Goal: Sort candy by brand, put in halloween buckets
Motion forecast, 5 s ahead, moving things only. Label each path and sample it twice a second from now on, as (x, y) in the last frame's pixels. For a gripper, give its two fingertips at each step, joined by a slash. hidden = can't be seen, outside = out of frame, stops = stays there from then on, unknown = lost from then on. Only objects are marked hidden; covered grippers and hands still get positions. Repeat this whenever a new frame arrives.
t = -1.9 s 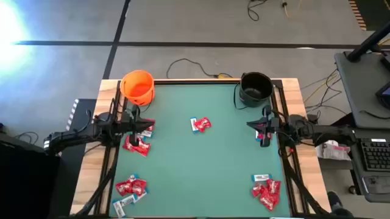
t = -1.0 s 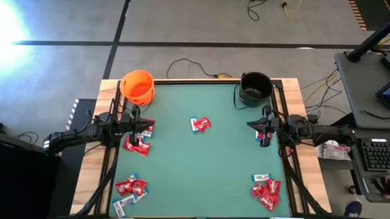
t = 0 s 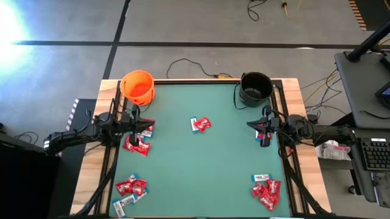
red Skittles packet: (202, 124) (202, 124) (202, 124) (202, 124) (202, 124) (202, 124) (200, 121) (200, 120) (200, 120) (204, 115) (221, 96)
robot's right gripper: (246, 125)/(246, 125) (246, 125)/(246, 125) (247, 116)/(247, 116) (240, 121)/(240, 121) (224, 136)/(224, 132) (206, 133)/(209, 124) (202, 124)/(204, 116) (197, 119)/(201, 110) (200, 123)/(202, 117) (202, 118)/(203, 116) (221, 96)/(221, 95)

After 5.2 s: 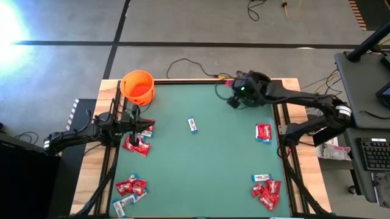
red Skittles packet: (233, 84) (252, 82) hidden (253, 92) stops
red Skittles packet: (263, 131) (263, 131) (263, 131) (263, 131) (263, 131) (263, 131) (264, 132) (266, 134) (256, 137) (255, 120) (256, 98)
robot's right gripper: (234, 85)/(235, 84) (256, 85)/(256, 84) (252, 90)/(253, 89) (251, 87)/(256, 86) (251, 80)/(260, 79) (246, 123)/(254, 119) (259, 131)/(268, 129) (262, 132)/(269, 129) (254, 135)/(254, 135) (247, 111)/(247, 111) (259, 81)/(259, 81)

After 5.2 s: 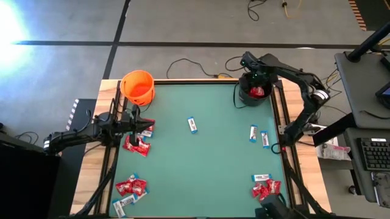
red Skittles packet: (259, 190) (259, 190) (259, 190) (259, 190) hidden hidden hidden (252, 89) stops
blue and white candy bar: (261, 178) (261, 178) (261, 178) hidden hidden hidden (262, 168) stops
robot's right gripper: (256, 85)/(256, 84) (251, 79)/(259, 78) (236, 138)/(245, 134) (255, 197)/(266, 193) (254, 187)/(263, 185) (254, 182)/(257, 181) (238, 158)/(239, 158) (250, 89)/(251, 89) (254, 82)/(255, 82) (251, 79)/(259, 78) (241, 147)/(248, 143)

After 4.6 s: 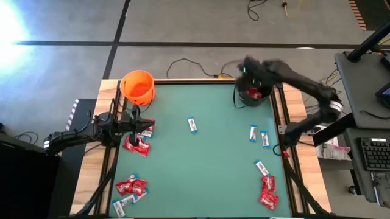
red Skittles packet: (269, 184) (269, 184) hidden hidden hidden hidden hidden (254, 87) (251, 89) stops
robot's right gripper: (245, 84)/(254, 82) (245, 165)/(253, 160) (265, 186)/(277, 182) (262, 187)/(270, 185) (257, 178)/(261, 177) (225, 139)/(227, 137) (251, 82)/(254, 81) (255, 84)/(258, 83) (242, 94)/(249, 92) (256, 183)/(261, 179) (268, 218)/(277, 210)

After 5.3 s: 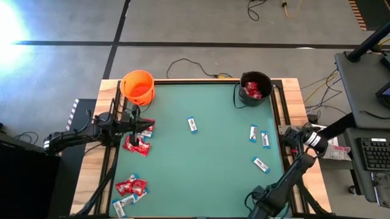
red Skittles packet: hidden (268, 203) (267, 202) (266, 202) hidden hidden hidden (253, 90) stops
robot's right gripper: (268, 217)/(280, 207) (263, 210)/(273, 198) (265, 207)/(272, 199) (265, 204)/(269, 199) (244, 175)/(246, 174) (245, 121)/(247, 121) (244, 88)/(246, 87) (252, 84)/(255, 84) (240, 82)/(249, 81) (200, 129)/(205, 120) (186, 153)/(188, 142)

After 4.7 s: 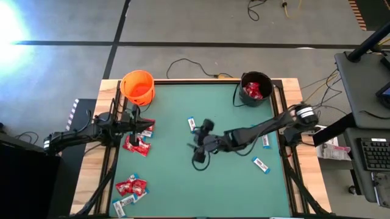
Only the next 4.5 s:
red Skittles packet: (124, 187) (124, 187) (124, 187) (124, 187) (124, 187) hidden hidden hidden (191, 179) (192, 178)
red Skittles packet: (138, 187) (138, 187) (138, 187) (138, 187) (138, 187) hidden hidden (157, 189) (185, 182) (205, 176)
blue and white candy bar: (127, 200) (127, 200) (127, 200) (127, 200) (127, 200) (127, 200) (127, 200) (130, 201) (133, 203) (135, 204)
blue and white candy bar: (140, 195) (140, 195) (140, 195) (140, 195) (140, 195) hidden hidden (146, 204) (152, 208) (155, 211)
robot's left gripper: (154, 123)/(154, 123) (152, 121)/(152, 121) (150, 123)/(150, 123) (162, 133)/(162, 133) (180, 164)/(180, 164) (152, 191)/(152, 191) (128, 198)/(128, 198) (127, 191)/(127, 191) (179, 185)/(179, 185) (183, 188)/(183, 188)
robot's right gripper: (188, 142)/(191, 132) (192, 168)/(193, 158) (217, 206)/(217, 194) (231, 218)/(231, 206) outside/(236, 212) outside/(237, 211) outside/(235, 208) outside/(233, 207) (231, 218)/(230, 205) (226, 210)/(227, 198)

